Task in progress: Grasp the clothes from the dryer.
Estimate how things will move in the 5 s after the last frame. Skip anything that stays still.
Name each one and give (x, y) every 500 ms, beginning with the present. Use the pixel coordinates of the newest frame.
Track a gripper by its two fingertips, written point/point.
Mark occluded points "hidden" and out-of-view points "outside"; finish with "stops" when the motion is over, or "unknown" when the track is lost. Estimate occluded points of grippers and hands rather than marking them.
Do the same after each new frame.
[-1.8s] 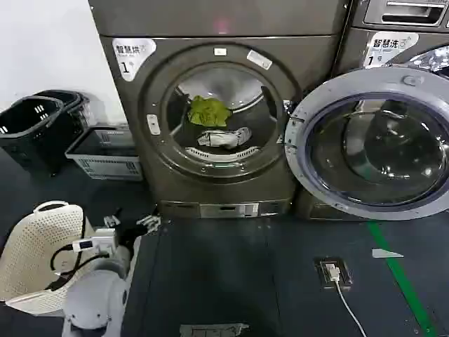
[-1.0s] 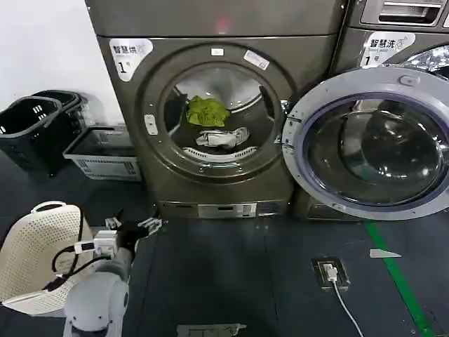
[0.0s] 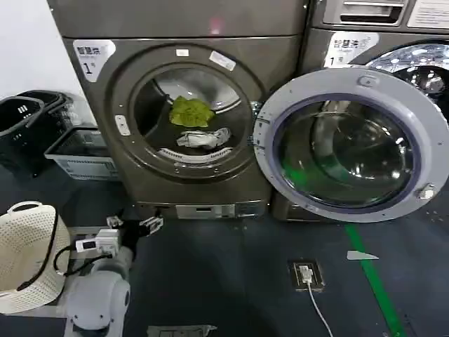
gray and white garment: (203, 139) (196, 139) (197, 139) (198, 144) (196, 150) (196, 157) (195, 165) (195, 173) (195, 182) (194, 193) (193, 200)
robot's left gripper: (124, 210)/(152, 209) (126, 210)/(154, 210) (129, 211)/(157, 211) (131, 211)/(159, 211) (135, 213)/(162, 213) (139, 213)/(166, 214) stops

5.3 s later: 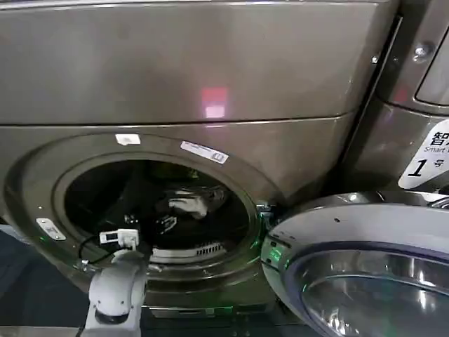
robot's left gripper: (142, 206)/(167, 206) (151, 192)/(174, 192) (159, 173)/(180, 175) (176, 157)/(188, 173) (184, 171)/(185, 190) (185, 188)/(183, 207) (185, 212)/(185, 212) (190, 217)/(190, 217) (190, 208)/(190, 208) (194, 167)/(194, 167) (182, 141)/(182, 141)

